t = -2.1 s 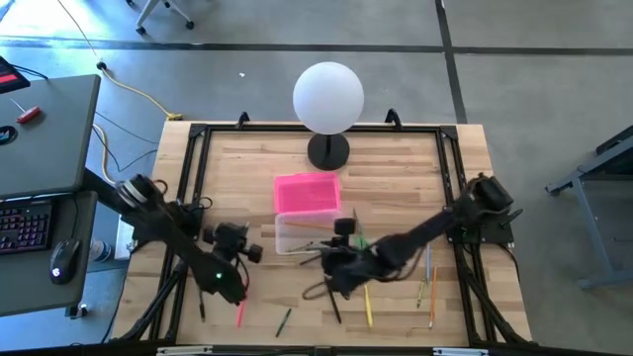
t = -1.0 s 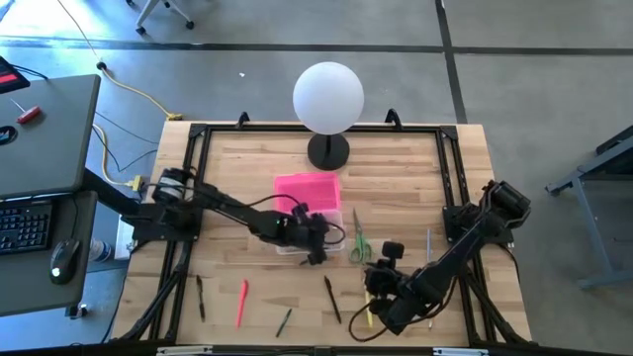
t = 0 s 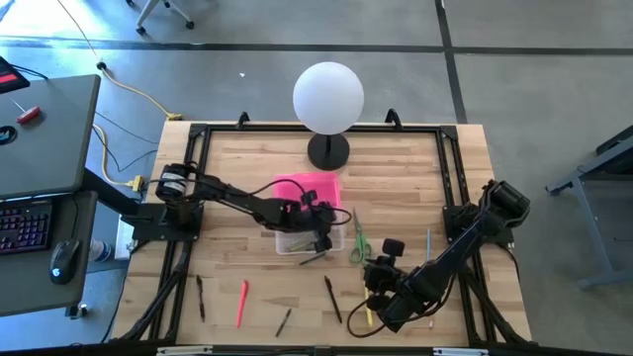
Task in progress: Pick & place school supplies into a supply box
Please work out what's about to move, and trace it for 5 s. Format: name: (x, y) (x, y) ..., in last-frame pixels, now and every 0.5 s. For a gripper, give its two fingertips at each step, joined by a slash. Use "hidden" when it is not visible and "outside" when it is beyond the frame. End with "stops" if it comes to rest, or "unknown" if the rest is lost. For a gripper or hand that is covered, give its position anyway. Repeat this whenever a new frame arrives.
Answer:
green scissors: (360, 238) (360, 238) (360, 238) (363, 232) (347, 228) (334, 229) (321, 230) (314, 230) stops
robot's left gripper: (332, 216)/(335, 224) (348, 207)/(351, 216) (334, 209)/(338, 219) (299, 226)/(304, 235) (281, 254)/(287, 264) (281, 255)/(287, 265) (279, 259)/(285, 269) (258, 288)/(266, 295) (208, 310)/(218, 313) (195, 321)/(202, 322) (195, 313)/(202, 314)
robot's right gripper: (365, 265)/(366, 260) (368, 251)/(371, 248) (369, 243)/(372, 240) (375, 234)/(375, 234) (357, 220)/(357, 220) (330, 224)/(330, 224) (326, 225)/(326, 225) (325, 221)/(325, 218) (324, 228)/(324, 224) (323, 237)/(322, 233) (321, 239)/(321, 236)

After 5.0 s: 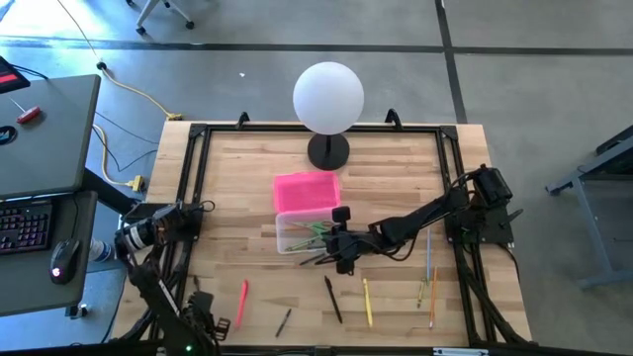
black pen with grip: (200, 297) hidden hidden (228, 331) hidden (224, 333) stops
pink pen: (241, 304) (245, 305) (245, 305) (245, 305) (245, 305) (245, 305) (245, 304) (245, 304) (245, 304) (246, 304) (256, 292)
robot's left gripper: (195, 313)/(202, 314) (221, 297)/(227, 299) (229, 309)/(235, 314) (201, 342)/(204, 349) (207, 326)/(209, 333) (215, 332)/(216, 339) (212, 332)/(212, 340) (204, 320)/(204, 327) (216, 324)/(215, 331) (214, 325)/(214, 328) (235, 309)/(235, 310)

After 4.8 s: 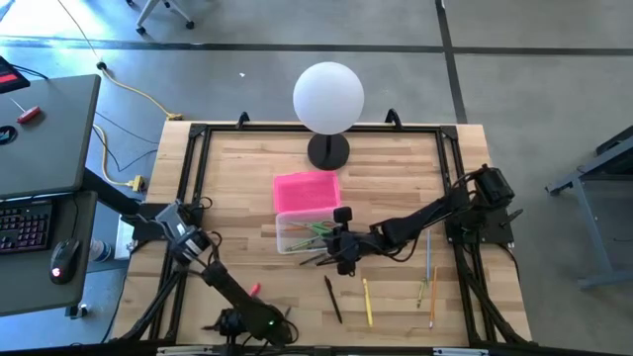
black pen with grip: (223, 328) hidden hidden hidden hidden hidden (313, 269) stops
pink pen: (246, 304) (270, 275) (286, 256) hidden hidden (283, 250) (283, 250) (283, 250) (283, 250) hidden hidden
robot's left gripper: (224, 317)/(224, 319) (257, 294)/(256, 295) (296, 269)/(296, 271) (303, 265)/(303, 266) (304, 266)/(304, 269) (307, 256)/(307, 258) (294, 242)/(294, 244) (281, 225)/(282, 227) (265, 196)/(268, 198) (303, 227)/(304, 230) (279, 180)/(281, 183)
robot's right gripper: (323, 240)/(323, 237) (342, 253)/(342, 250) (357, 260)/(357, 258) (361, 265)/(361, 263) (352, 275)/(352, 269) (336, 277)/(336, 267) (345, 275)/(344, 263) (368, 301)/(367, 290) (382, 263)/(385, 255) (382, 258)/(384, 252) (369, 262)/(370, 255)

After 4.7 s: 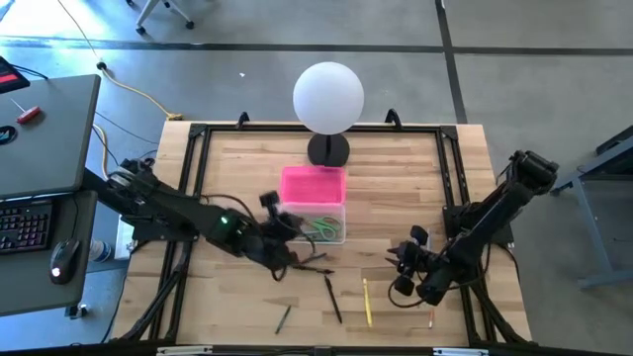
yellow pen: (368, 303) (368, 303) (368, 303) (368, 303) hidden hidden hidden hidden (307, 221) stops
robot's left gripper: (302, 214)/(302, 217) (272, 171)/(274, 174) (274, 177)/(275, 180) (274, 178)/(276, 181) (274, 179)/(276, 182) (275, 180)/(276, 183) (277, 180)/(279, 182) (279, 185)/(281, 188) stops
robot's right gripper: (385, 259)/(387, 253) (351, 273)/(351, 264) (367, 308)/(361, 297) (375, 318)/(366, 311) (372, 318)/(363, 312) (355, 313)/(354, 312) (312, 235)/(312, 234) (304, 221)/(304, 219) (302, 221)/(302, 214) (303, 252)/(302, 245) (322, 280)/(322, 273)

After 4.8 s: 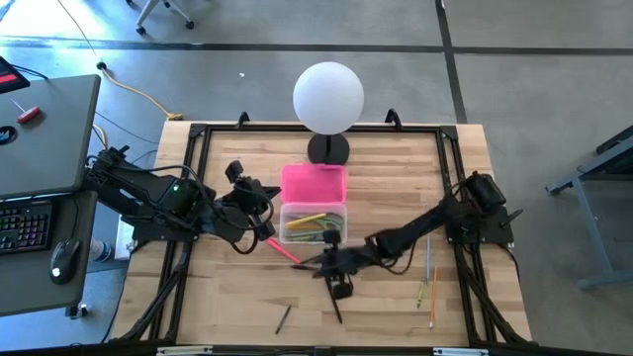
black pen: (333, 300) (332, 300) (330, 300) (327, 301) (330, 298) (332, 295) (332, 293) (329, 266) (318, 234) (311, 225) (314, 234)
robot's left gripper: (280, 186)/(281, 189) (281, 189)/(283, 191) (283, 189)/(285, 192) (284, 191)/(285, 194) (284, 195)/(285, 198) (284, 196)/(285, 199) (284, 196)/(286, 199) (285, 196)/(286, 199) (285, 197)/(286, 200) (285, 198)/(286, 201) (290, 206)/(291, 209)
robot's right gripper: (314, 274)/(313, 267) (328, 287)/(330, 280) (325, 294)/(327, 288) (320, 297)/(321, 291) (324, 295)/(325, 292) (328, 295)/(329, 285) (332, 292)/(332, 286) (322, 281)/(322, 279) (314, 225)/(314, 224) (312, 222)/(313, 215) (346, 243)/(348, 235)

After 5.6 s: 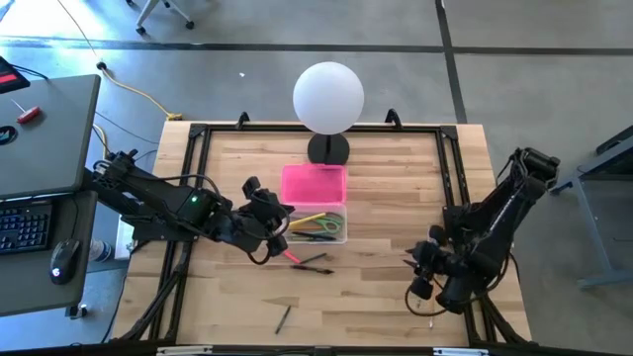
light blue pen: (428, 255) (428, 255) (428, 255) hidden (402, 251) (403, 256) (400, 253) (399, 254) (396, 254) (362, 245) hidden
green patterned pencil: (420, 294) (420, 294) (420, 294) (416, 297) (408, 301) stops
robot's right gripper: (403, 259)/(405, 252) (439, 262)/(443, 258) (428, 256)/(432, 251) (417, 245)/(421, 242) (377, 240)/(378, 238) (373, 256)/(374, 251) (383, 252)/(386, 243) (379, 246)/(384, 238) (380, 242)/(380, 241) (350, 237)/(350, 237) (296, 232)/(296, 231)

